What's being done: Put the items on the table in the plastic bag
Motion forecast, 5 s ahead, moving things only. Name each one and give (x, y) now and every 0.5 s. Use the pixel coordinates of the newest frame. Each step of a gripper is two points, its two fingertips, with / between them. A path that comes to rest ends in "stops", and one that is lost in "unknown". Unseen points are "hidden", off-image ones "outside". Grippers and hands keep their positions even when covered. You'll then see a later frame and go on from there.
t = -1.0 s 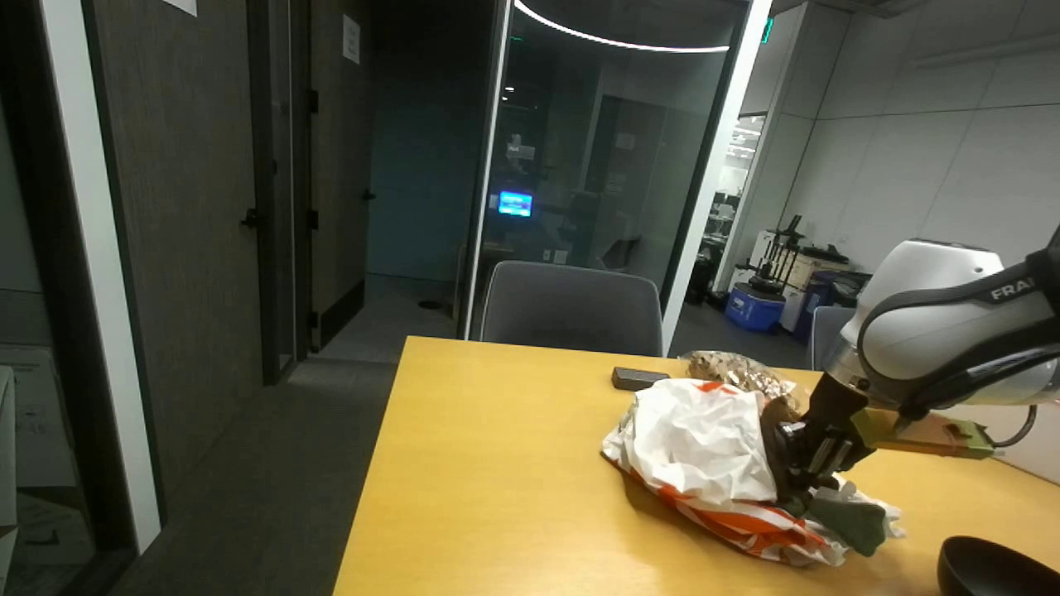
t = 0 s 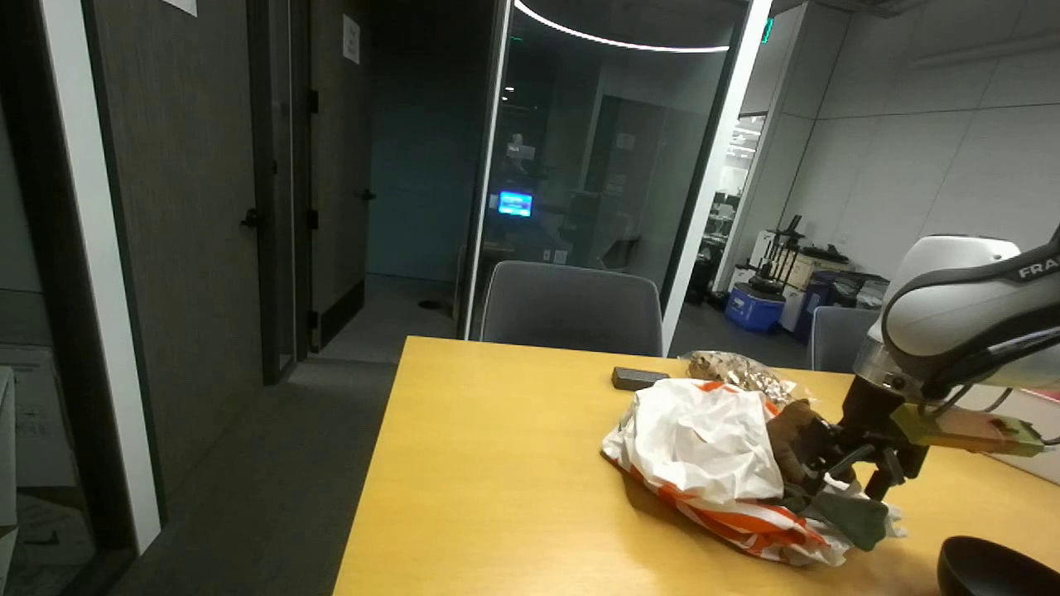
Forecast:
white and orange plastic bag: (732, 472) (732, 472) (732, 472) (732, 472) (732, 472) (730, 472) (733, 472) (745, 472) (756, 472) (783, 465) (824, 452)
brown plush toy: (775, 444) (776, 445) (778, 446) (778, 447) (778, 447) (778, 447) (780, 445) (786, 438) (791, 432) (807, 420) (834, 404)
dark green plush toy: (838, 515) (838, 513) (838, 512) (834, 513) (832, 512) (833, 511) (839, 503) (851, 485) (862, 468) (874, 444) (884, 416)
gripper: (868, 497)/(810, 492) (892, 503)/(829, 492) (900, 511)/(833, 494) (910, 527)/(835, 505) (898, 537)/(821, 511) (873, 538)/(818, 515) (845, 523)/(833, 518) (852, 508)/(850, 506) (872, 474)/(870, 473) (902, 427)/(900, 426) (948, 381)/(946, 380)

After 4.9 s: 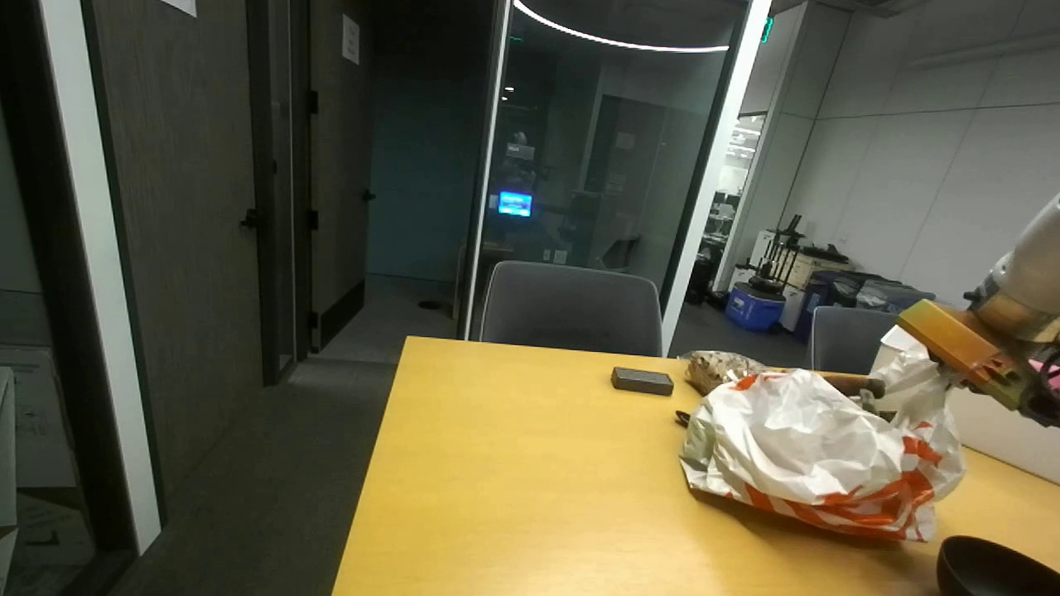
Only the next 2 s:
white and orange plastic bag: (821, 452) (841, 454) (850, 454) (850, 457) (848, 464)
brown plush toy: (831, 404) (850, 408) (862, 415) hidden hidden
gripper: (942, 387)/(941, 386) (962, 371)/(961, 370) (967, 390)/(937, 368) (1005, 368)/(924, 335) (996, 340)/(913, 316)

